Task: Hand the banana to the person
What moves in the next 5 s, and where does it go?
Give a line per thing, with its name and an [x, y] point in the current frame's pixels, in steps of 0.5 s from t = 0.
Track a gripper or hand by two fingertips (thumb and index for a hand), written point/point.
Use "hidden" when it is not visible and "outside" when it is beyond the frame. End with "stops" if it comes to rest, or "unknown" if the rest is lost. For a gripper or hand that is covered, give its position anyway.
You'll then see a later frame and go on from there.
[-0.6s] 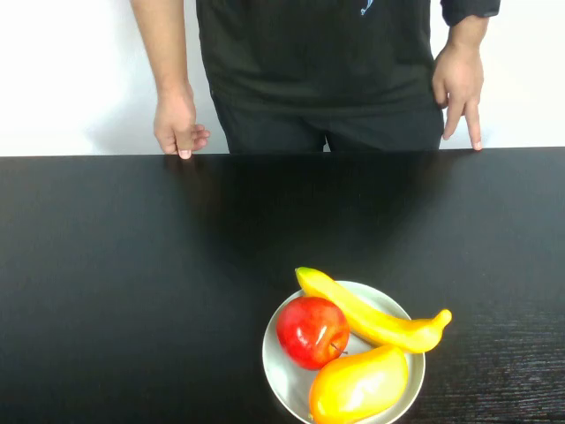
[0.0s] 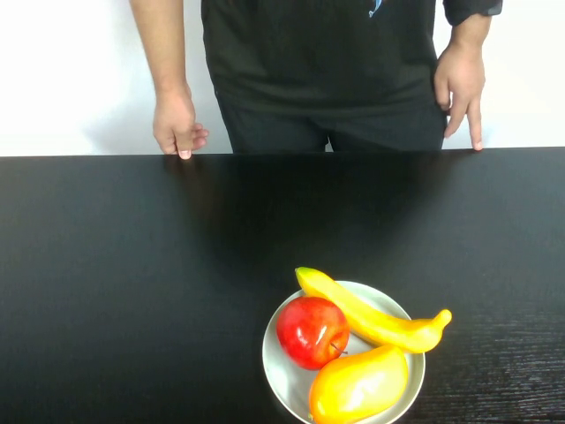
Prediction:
red apple: [313, 332] [313, 332] [313, 332] [313, 332] [313, 332] [313, 332] [313, 332] [313, 332] [307, 336] [304, 339] [304, 340]
hand on the left: [185, 155]/[172, 155] [187, 149]/[177, 151] [188, 142]/[182, 147] [195, 150]/[184, 156] [190, 151]/[178, 157] [194, 150]/[184, 157] [196, 150]/[185, 157] [201, 149]/[189, 157] stops
hand on the right: [445, 108]/[447, 135] [442, 100]/[445, 120] [439, 93]/[444, 105] [438, 92]/[443, 106] [439, 93]/[445, 106] [440, 92]/[446, 107] [439, 92]/[445, 107] [438, 93]/[444, 108] [440, 92]/[446, 106] stops
robot's right gripper: outside outside outside outside outside [563, 283]/[563, 283] [381, 293]/[397, 279] [362, 345]/[381, 319] [352, 330]/[371, 304] [354, 337]/[372, 314] [355, 331]/[367, 315]

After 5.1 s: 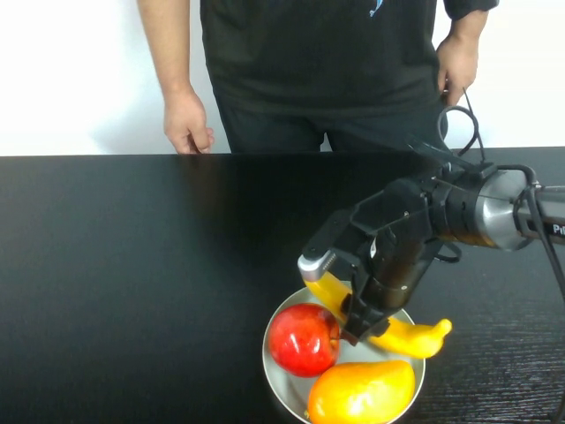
yellow banana: [373, 322] [382, 226] [390, 130] [385, 67] [325, 135] [328, 144] [283, 177] [283, 180] [293, 188] [290, 177] [290, 177]
hand on the left: [204, 149]/[193, 157] [228, 172]/[243, 183] [252, 194]/[292, 208] [271, 211]/[331, 227] [267, 206]/[325, 217] [265, 205]/[323, 216] [260, 179]/[304, 161] [236, 184]/[299, 173] [283, 174]/[300, 211] [273, 170]/[302, 169] [271, 169]/[299, 167]
hand on the right: [441, 91]/[449, 106] [442, 83]/[448, 98] [443, 75]/[447, 90] [444, 69]/[446, 84] [442, 68]/[441, 84] stops
robot's right gripper: [358, 334]/[370, 317] [404, 276]/[420, 256] [437, 115]/[458, 89] [338, 93]/[349, 66] [310, 154]/[316, 130] [316, 155]/[331, 116] [318, 134]/[336, 93] [325, 118]/[335, 104] [463, 185]/[464, 185] [557, 237]/[557, 237] outside

